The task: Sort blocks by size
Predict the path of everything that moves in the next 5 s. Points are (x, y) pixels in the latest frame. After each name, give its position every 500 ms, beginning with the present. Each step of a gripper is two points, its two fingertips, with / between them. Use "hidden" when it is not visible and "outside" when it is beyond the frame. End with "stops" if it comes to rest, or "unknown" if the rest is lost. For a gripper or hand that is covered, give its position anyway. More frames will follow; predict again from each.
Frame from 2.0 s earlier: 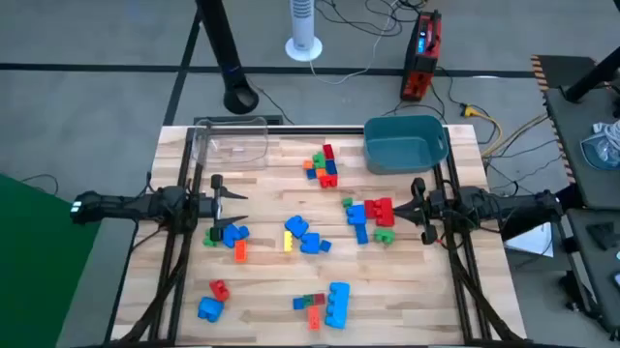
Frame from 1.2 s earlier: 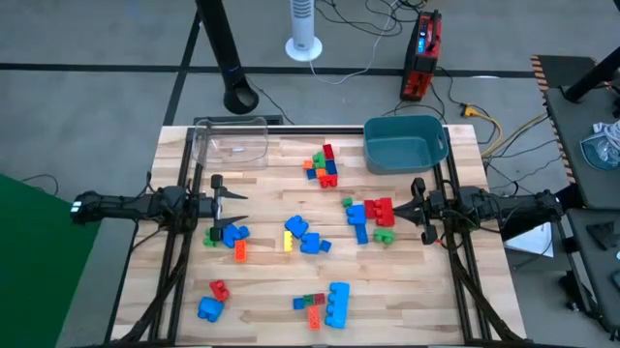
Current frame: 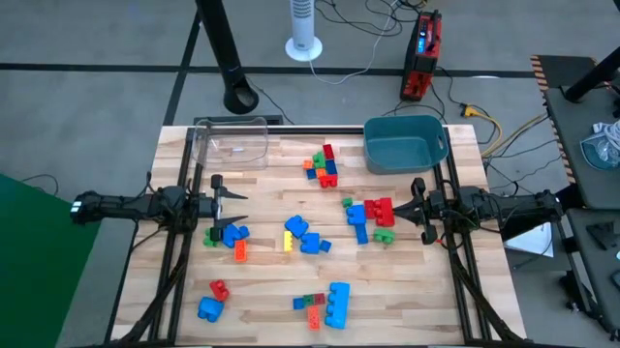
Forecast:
left gripper: (248, 198)/(248, 216) (248, 198)/(248, 216) (248, 196)/(248, 214) (248, 187)/(248, 203) (247, 173)/(249, 185) (240, 182)/(249, 190) (246, 179)/(258, 187) (251, 180)/(262, 189) (255, 182)/(266, 191) (254, 181)/(265, 189) (248, 172)/(259, 180)
right gripper: (392, 210)/(392, 212) (392, 210)/(392, 212) (395, 204)/(395, 206) (391, 187)/(391, 189) (380, 166)/(380, 168) (397, 161)/(397, 163) (380, 159)/(380, 160) (379, 175)/(384, 181) (377, 191)/(388, 199) (375, 202)/(394, 207) (374, 209)/(394, 212)

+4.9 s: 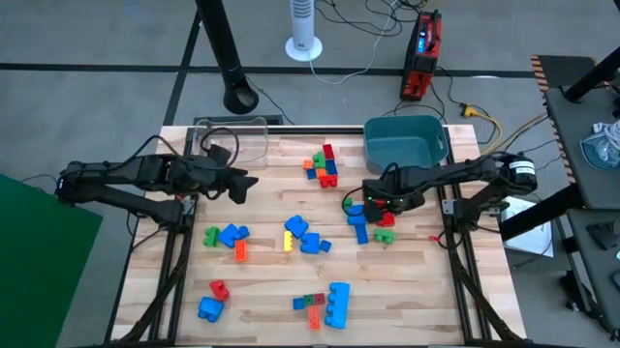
large red block: (384, 212) (380, 213) (382, 210) (382, 196) (382, 173) (382, 161) (382, 150) stops
left gripper: (248, 172)/(259, 180) (248, 172)/(259, 180) (248, 172)/(259, 180) (248, 172)/(259, 180) (248, 172)/(259, 180) (249, 173)/(259, 180) (249, 176)/(260, 183) (253, 186)/(261, 194) (261, 205)/(261, 214) (270, 223)/(262, 234) (287, 232)/(278, 244)
right gripper: (374, 208)/(395, 212) (372, 212)/(389, 214) (373, 209)/(391, 211) (374, 196)/(391, 198) (376, 168)/(392, 171) (377, 143)/(394, 148) (378, 123)/(394, 130) (376, 128)/(388, 136) (380, 137)/(393, 146) (385, 146)/(397, 156) (387, 149)/(400, 159)

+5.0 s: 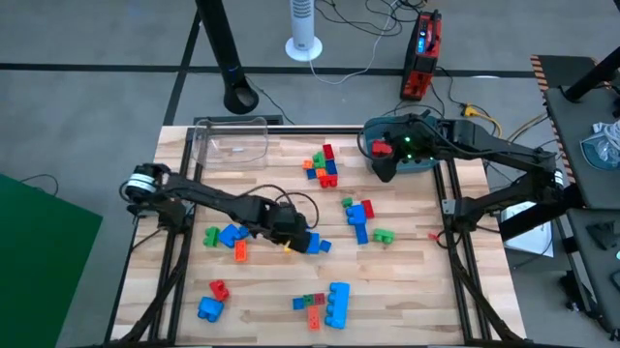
small yellow block: (288, 241) (288, 241) hidden hidden hidden hidden (224, 154) stops
left gripper: (287, 232)/(278, 244) (290, 236)/(281, 247) (289, 236)/(283, 247) (279, 223)/(274, 232) (256, 189)/(249, 196) (233, 154)/(224, 159) (232, 149)/(220, 152) (264, 188)/(246, 189) (288, 212)/(267, 213) (298, 215)/(276, 217) (301, 217)/(280, 221)
right gripper: (387, 149)/(400, 159) (388, 150)/(402, 159) (388, 150)/(401, 159) (384, 151)/(398, 160) (375, 153)/(389, 162) (367, 154)/(380, 164) (363, 158)/(377, 167) (369, 162)/(384, 170) (374, 165)/(389, 172) stops

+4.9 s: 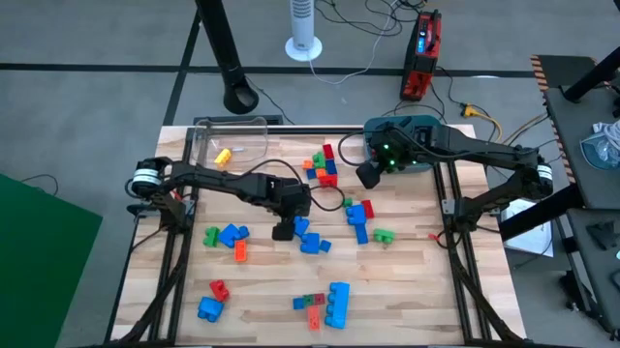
large blue block: (297, 224) (297, 224) (297, 224) (296, 225) (296, 226) (297, 226) (300, 226) (302, 214) (310, 187) (311, 177) (311, 172)
left gripper: (301, 217)/(280, 220) (301, 218)/(281, 224) (303, 219)/(284, 225) (304, 221)/(285, 227) (305, 222)/(286, 229) (305, 223)/(288, 230) (306, 221)/(290, 228) (308, 208)/(292, 217) (311, 177)/(301, 192) (310, 167)/(302, 184) (309, 163)/(302, 180)
right gripper: (375, 164)/(390, 172) (374, 164)/(389, 172) (374, 164)/(389, 172) (374, 166)/(389, 174) (374, 167)/(389, 175) (374, 168)/(389, 176) (374, 168)/(389, 176) (369, 168)/(382, 177) (346, 162)/(342, 175) (334, 160)/(328, 176) (326, 161)/(321, 178)

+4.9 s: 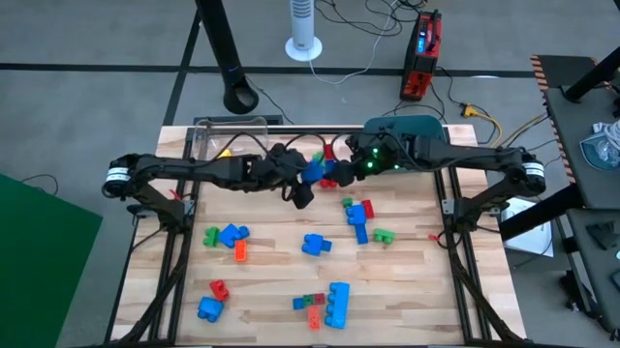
large blue block: (311, 172) (311, 172) (312, 172) (316, 171) hidden (419, 153) stops
left gripper: (309, 163)/(302, 180) (310, 163)/(303, 180) (310, 163)/(303, 180) (309, 160)/(300, 186) (300, 171)/(291, 188) (297, 171)/(289, 188) (274, 196)/(257, 206) (249, 221)/(233, 228) (249, 228)/(235, 234) stops
right gripper: (327, 160)/(323, 178) (321, 162)/(316, 178) (314, 163)/(309, 178) (317, 164)/(313, 178) (375, 138)/(381, 151) (396, 133)/(410, 142) (385, 138)/(400, 146) (380, 142)/(395, 151) stops

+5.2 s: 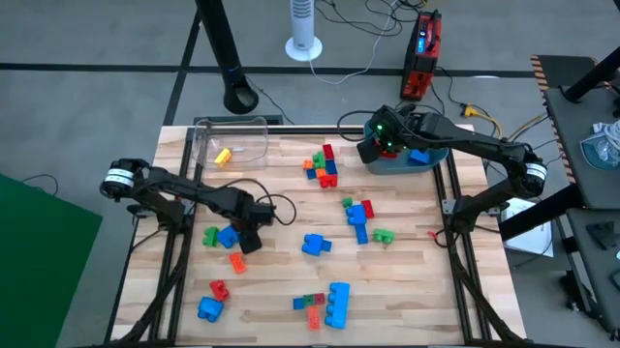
left gripper: (247, 230)/(239, 236) (260, 207)/(251, 211) (239, 138)/(232, 143) (241, 130)/(229, 136) (243, 121)/(226, 130) (242, 112)/(222, 121) (235, 102)/(215, 110) (237, 109)/(217, 118) (238, 125)/(216, 132) (253, 160)/(235, 169) (247, 186)/(231, 195)

